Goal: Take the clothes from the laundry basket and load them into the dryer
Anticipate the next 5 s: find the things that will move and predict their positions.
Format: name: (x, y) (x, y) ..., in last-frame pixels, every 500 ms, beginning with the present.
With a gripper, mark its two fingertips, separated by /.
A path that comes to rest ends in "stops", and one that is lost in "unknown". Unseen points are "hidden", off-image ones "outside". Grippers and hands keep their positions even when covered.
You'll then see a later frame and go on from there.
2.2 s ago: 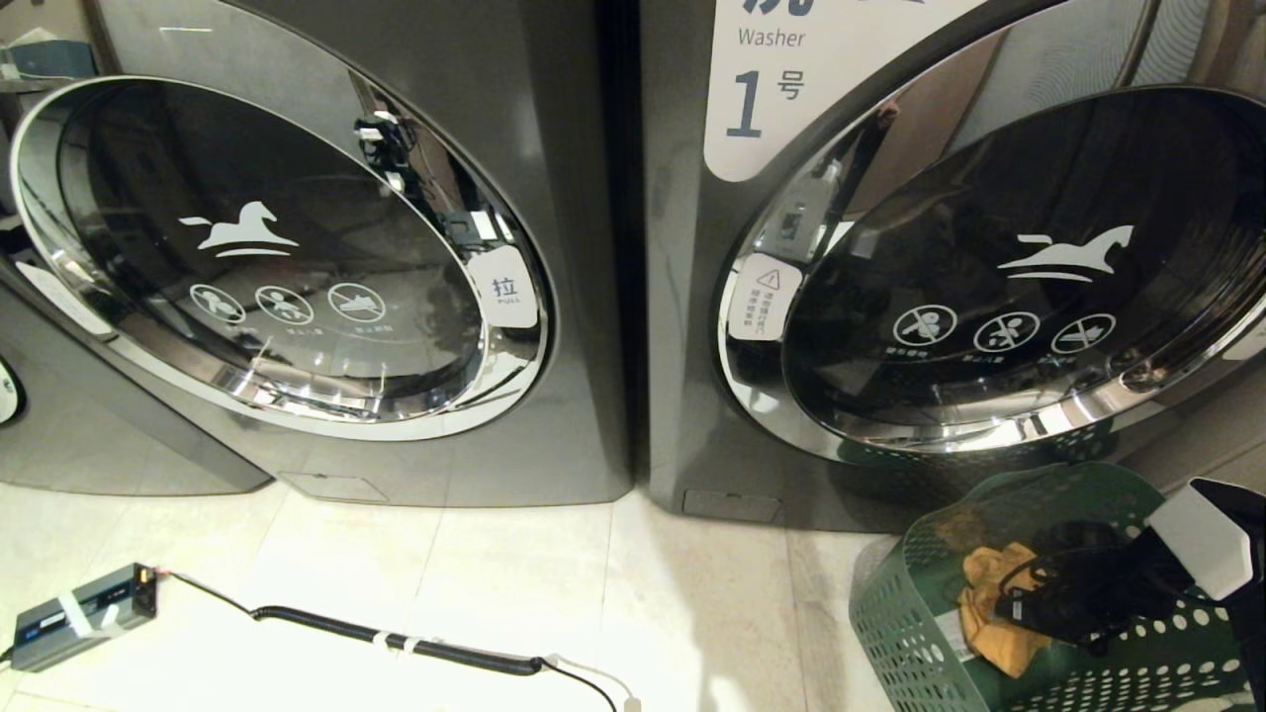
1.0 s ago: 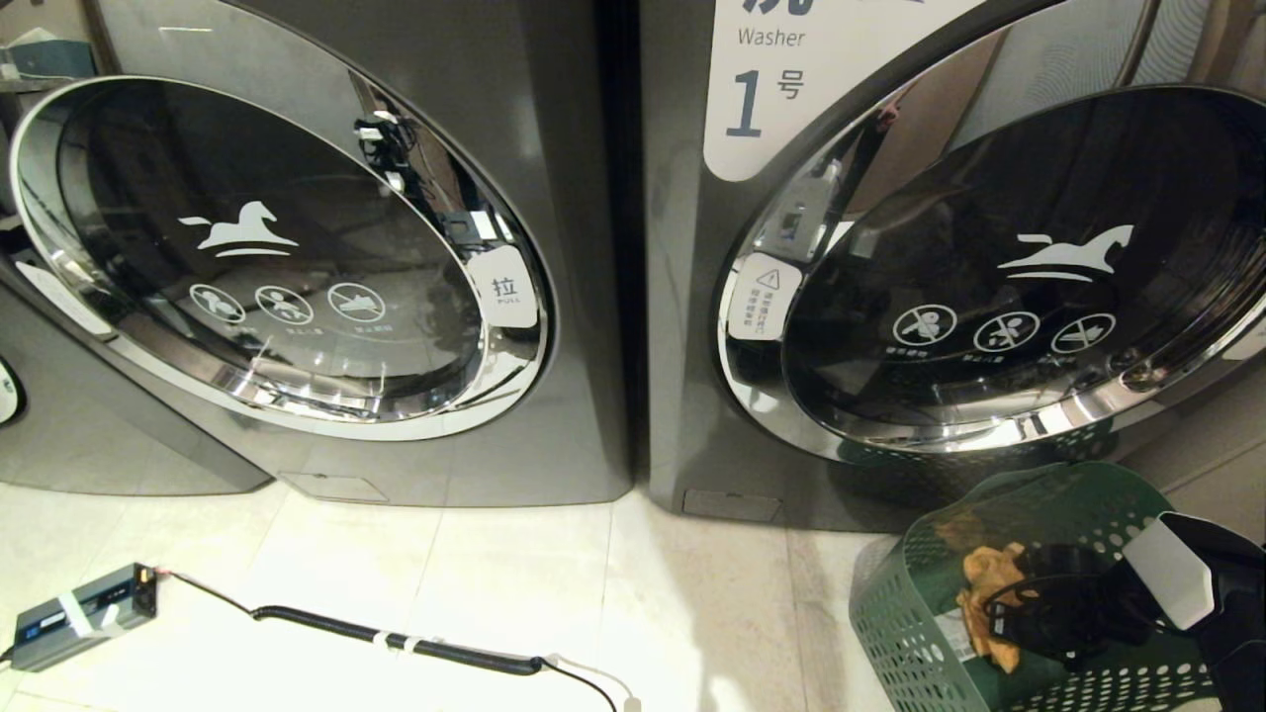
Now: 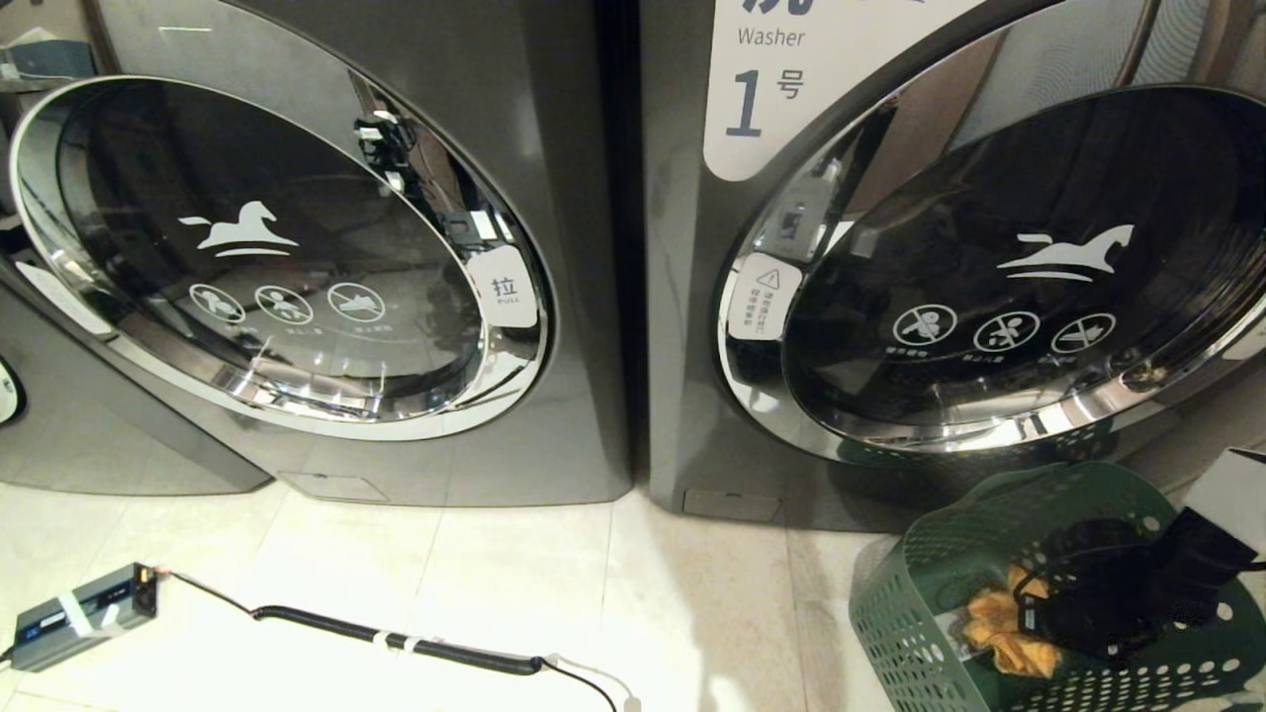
yellow garment: (1013, 623) (1042, 606) (1070, 590) (1151, 590) (1127, 642) (1132, 652) (1155, 645) stops
right gripper: (1011, 619)/(1017, 607) (1038, 610)/(1043, 598) (1065, 602)/(1069, 588) (1154, 618)/(1158, 602) (1135, 667)/(1144, 655) (1139, 672)/(1151, 661) (1161, 661)/(1173, 649) stops

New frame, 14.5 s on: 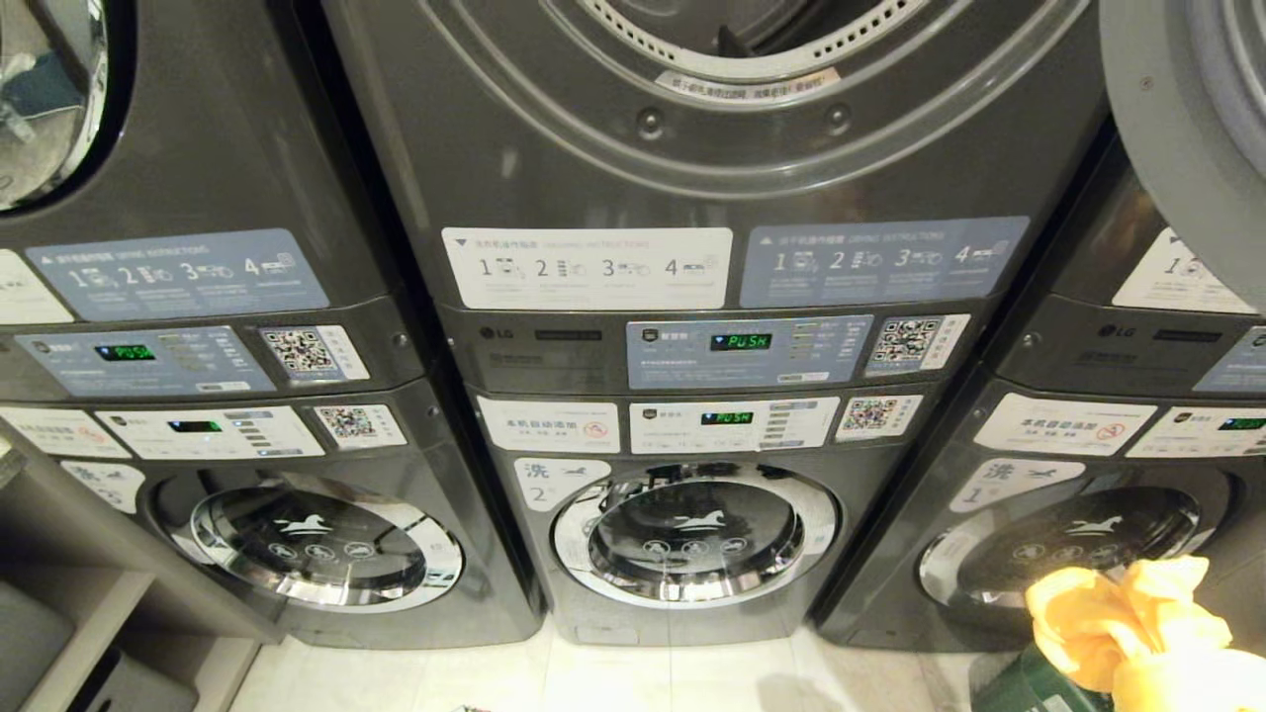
yellow garment: (1143, 647) (1142, 648) (1141, 649) (1130, 653) (1123, 655) (1115, 658) (1134, 672) (1184, 530) (1054, 293) (924, 188) (856, 166)
right gripper: (1149, 663)/(1161, 651) (1148, 664)/(1160, 652) (1147, 665)/(1159, 653) (1136, 669)/(1148, 657) (1128, 671)/(1140, 659) (1121, 673)/(1133, 662) outside outside (981, 131)/(993, 117) (935, 126)/(947, 113) (858, 119)/(870, 107)

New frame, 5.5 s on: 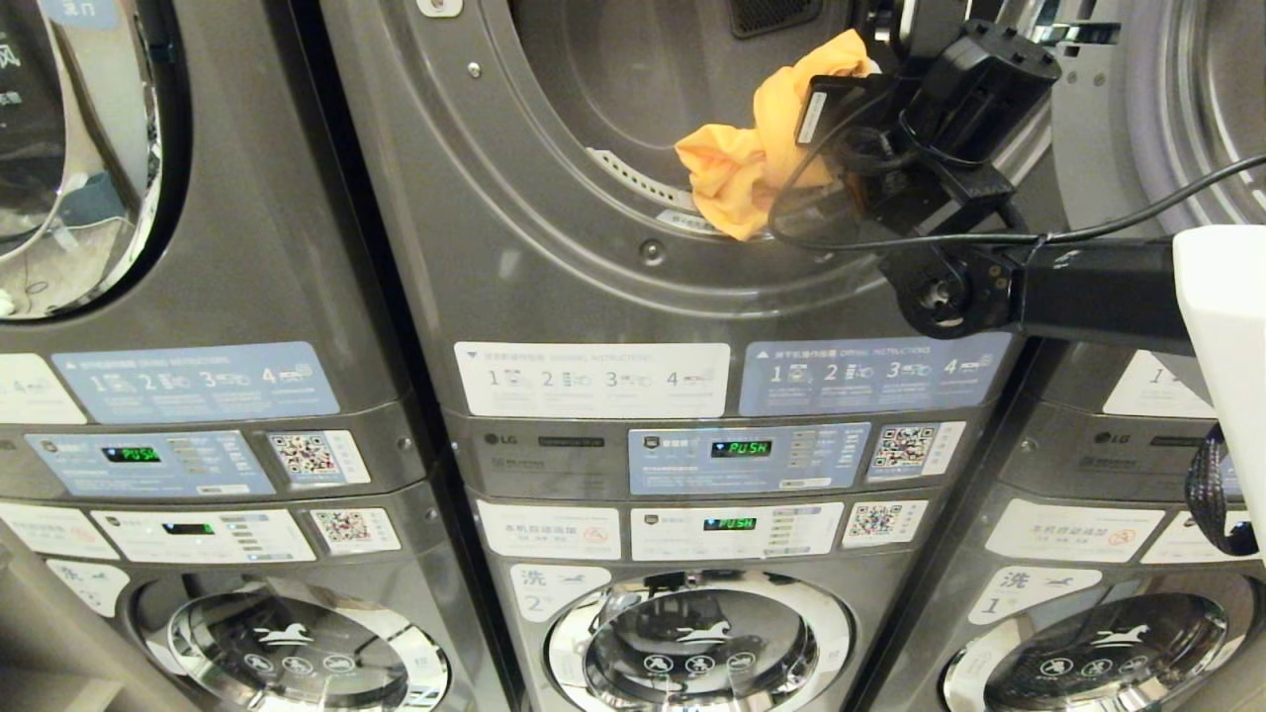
yellow garment: (783, 142) (781, 126) (778, 109) (771, 109) (760, 120) (735, 144) hidden hidden hidden hidden hidden
right gripper: (775, 111)/(787, 101) (779, 87)/(791, 78) (782, 63)/(794, 55) (776, 61)/(788, 53) (763, 74)/(776, 64) (722, 112)/(764, 91) (717, 65)/(768, 46) outside (758, 57)/(767, 40) (837, 245)/(845, 229) (986, 317)/(997, 300)

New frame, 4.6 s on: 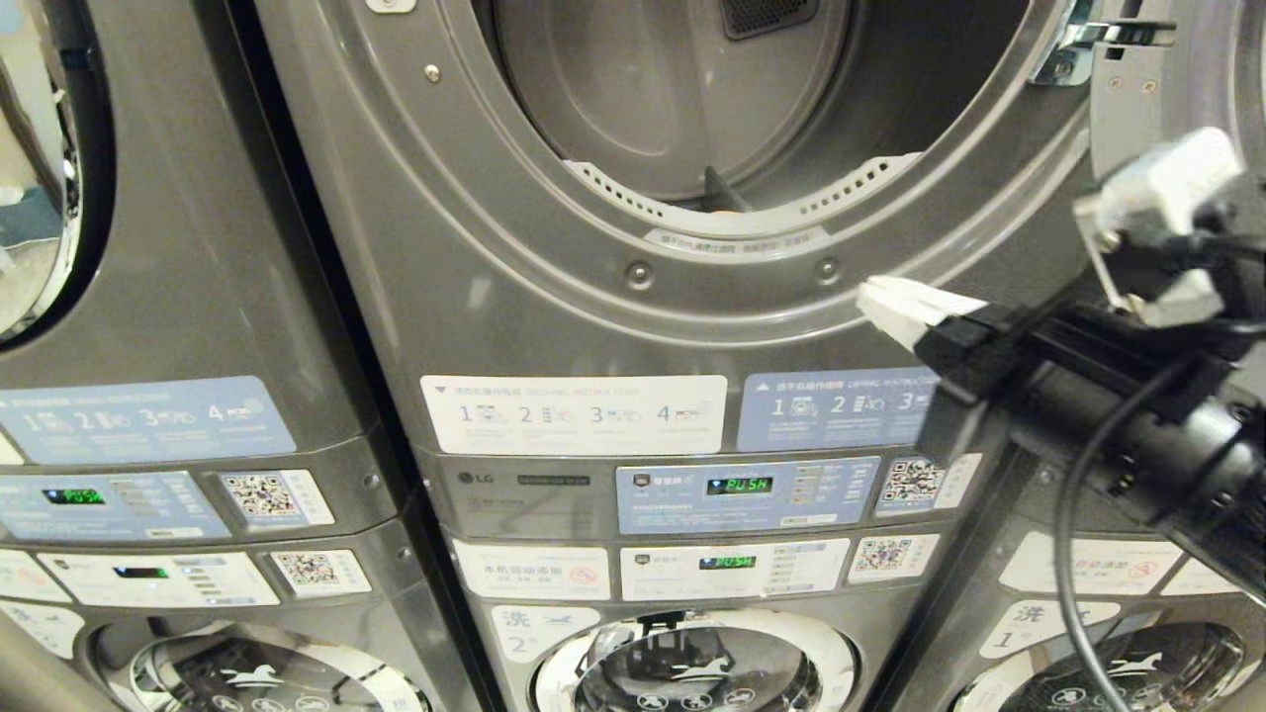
right gripper: (858, 297)/(866, 281) (1018, 323)/(1030, 305) (1191, 430)/(1203, 412) (1151, 607)/(1163, 591) outside outside outside outside outside outside outside

